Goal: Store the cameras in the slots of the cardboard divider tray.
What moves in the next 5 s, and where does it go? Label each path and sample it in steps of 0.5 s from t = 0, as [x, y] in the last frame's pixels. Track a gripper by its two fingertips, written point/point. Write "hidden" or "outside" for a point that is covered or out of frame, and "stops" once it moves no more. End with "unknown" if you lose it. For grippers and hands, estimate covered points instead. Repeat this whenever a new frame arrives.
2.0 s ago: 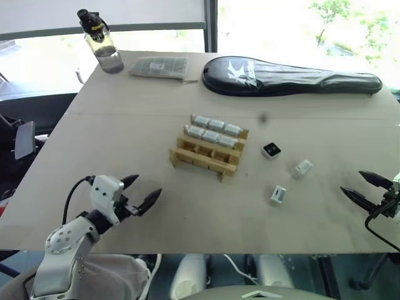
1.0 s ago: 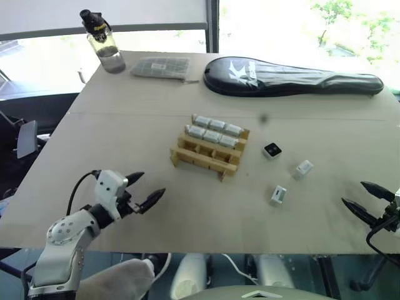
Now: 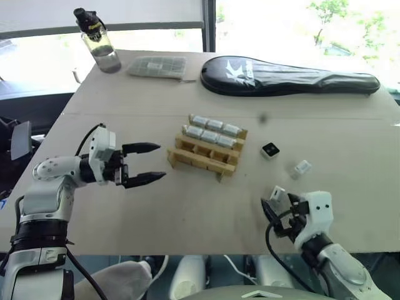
small silver camera: [277, 194] [276, 194] [274, 193] [277, 191] [242, 150] [196, 132] [181, 137] [175, 140] [175, 143] [181, 145] [184, 145]
small silver camera: [301, 169] [300, 167] [298, 167] [298, 167] hidden hidden [294, 166] [293, 166] [293, 166] [297, 166] hidden
silver camera with black face: [270, 151] [269, 151] [266, 150] [266, 150] hidden [263, 150] [262, 149] [262, 149] [261, 149] hidden [268, 150]
left gripper: [161, 146]/[166, 173] [152, 150]/[149, 184] [158, 165]/[146, 205] [159, 165]/[147, 204] [146, 160]/[139, 199] [122, 156]/[124, 192] [111, 155]/[120, 189] [109, 153]/[120, 185] [111, 150]/[122, 182] [123, 146]/[131, 180] [154, 137]/[156, 173]
right gripper: [261, 198]/[288, 193] [258, 193]/[287, 191] [261, 193]/[285, 189] [270, 193]/[286, 189] [234, 154]/[246, 144] [189, 141]/[199, 125] [174, 145]/[184, 130] [169, 148]/[179, 132] [171, 149]/[181, 133] [198, 151]/[208, 128] [266, 150]/[288, 136]

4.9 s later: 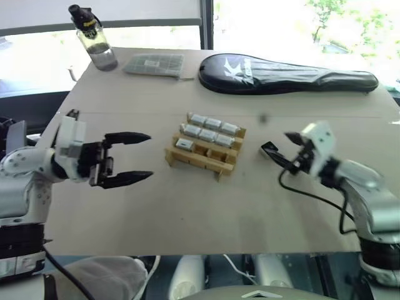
small silver camera: hidden [298, 166] [297, 166] [298, 167] [296, 166] [290, 162] [279, 160] [282, 160] [283, 160] [285, 161] [272, 130]
left gripper: [151, 137]/[154, 173] [164, 136]/[163, 172] [170, 136]/[168, 172] [171, 137]/[169, 172] [171, 138]/[169, 173] [171, 140]/[169, 175] [171, 141]/[169, 175] [172, 140]/[170, 174] [168, 140]/[168, 174] [165, 142]/[166, 177] [193, 126]/[197, 156]
right gripper: [263, 149]/[284, 133] [277, 153]/[301, 148] [288, 146]/[313, 148] [294, 147]/[317, 150] [299, 153]/[317, 155] [291, 153]/[311, 154] [266, 162]/[289, 151] [275, 167]/[293, 151] [281, 164]/[297, 147] [274, 169]/[291, 152] [265, 141]/[271, 120]

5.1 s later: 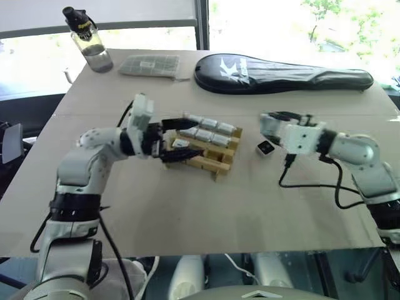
small silver camera: [270, 124] [227, 126] [217, 129] [210, 125] [202, 128] [202, 135] [201, 142] [205, 143] [207, 143] [209, 142] [204, 148]
left gripper: [198, 123]/[204, 152] [211, 117]/[219, 144] [216, 120]/[221, 132] [209, 115]/[214, 126] [202, 118]/[206, 130] [202, 125]/[205, 137] [202, 132]/[204, 144] [205, 134]/[207, 146] [208, 134]/[210, 146] [210, 134]/[211, 146] [212, 134]/[210, 155]
right gripper: [263, 135]/[267, 114] [228, 138]/[224, 114] [219, 141]/[213, 117] [231, 146]/[238, 113] [247, 162]/[263, 132] [260, 174]/[276, 147] [274, 186]/[290, 162] [277, 186]/[294, 162] stops

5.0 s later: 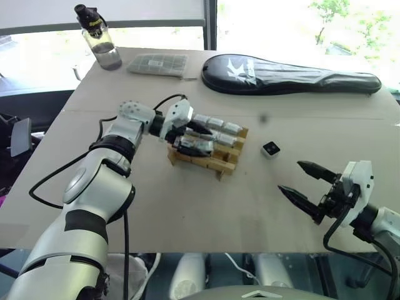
left gripper: [212, 134]/[210, 155] [206, 122]/[201, 149] [162, 127]/[159, 157] [126, 154]/[130, 184] [118, 164]/[133, 193] [114, 158]/[134, 184] [117, 156]/[138, 183] [121, 154]/[141, 182] [124, 154]/[144, 181] [137, 150]/[153, 179] [151, 145]/[164, 175]
right gripper: [277, 185]/[297, 162] [277, 185]/[296, 161] [266, 184]/[280, 154] [233, 172]/[239, 137] [203, 164]/[204, 130] [200, 160]/[197, 129] [199, 158]/[200, 134] [197, 156]/[203, 140] [196, 156]/[202, 141] [225, 148]/[236, 130] [268, 139]/[284, 125]

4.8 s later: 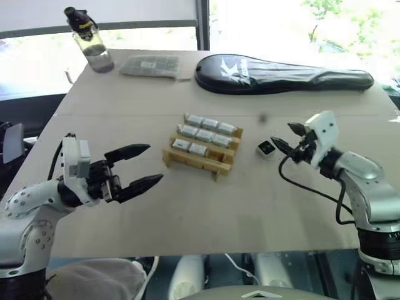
silver camera with black face: [266, 149] [264, 146] [262, 143] [252, 136] [222, 135] [206, 142] [203, 143] [210, 138] [216, 143] [218, 149] [218, 152]
left gripper: [151, 146]/[164, 175] [152, 144]/[164, 174] [154, 143]/[164, 173] [162, 135]/[171, 166] [191, 119]/[196, 147] [202, 123]/[204, 146] [204, 133]/[206, 145] [211, 128]/[214, 141] [217, 134]/[220, 147] [220, 141]/[223, 154] [221, 142]/[222, 161]
right gripper: [271, 137]/[288, 124] [264, 140]/[280, 126] [258, 143]/[272, 129] [246, 143]/[257, 126] [219, 148]/[222, 124] [204, 153]/[204, 131] [202, 154]/[200, 133] [223, 172]/[233, 141] [248, 163]/[268, 135] [260, 158]/[284, 133] [261, 157]/[286, 132]

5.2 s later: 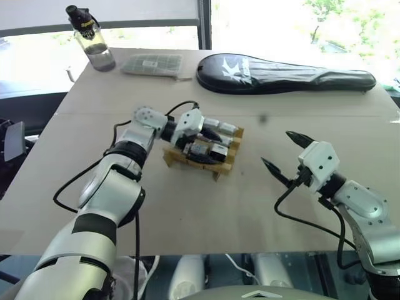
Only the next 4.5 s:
small silver camera: [183, 145] [184, 145] [186, 144] [186, 144] hidden hidden hidden [189, 143] [188, 143] [194, 142]
small silver camera: [199, 149] [200, 149] [202, 149] [202, 149] [202, 149] [203, 149] [204, 148] [206, 148] [204, 148] [210, 148]
left gripper: [223, 141]/[221, 163] [218, 138]/[212, 163] [221, 132]/[213, 159] [224, 136]/[216, 163] [221, 144]/[226, 157] [221, 143]/[226, 156] [222, 144]/[227, 156] [223, 139]/[216, 164] [214, 123]/[209, 151] [164, 167]/[173, 189]
right gripper: [261, 157]/[286, 132] [255, 192]/[272, 164] [258, 201]/[272, 173] [259, 201]/[274, 174] [259, 201]/[276, 175] [260, 201]/[276, 175] [259, 201]/[276, 174] [259, 199]/[276, 174] [259, 202]/[276, 174] [288, 202]/[303, 178]

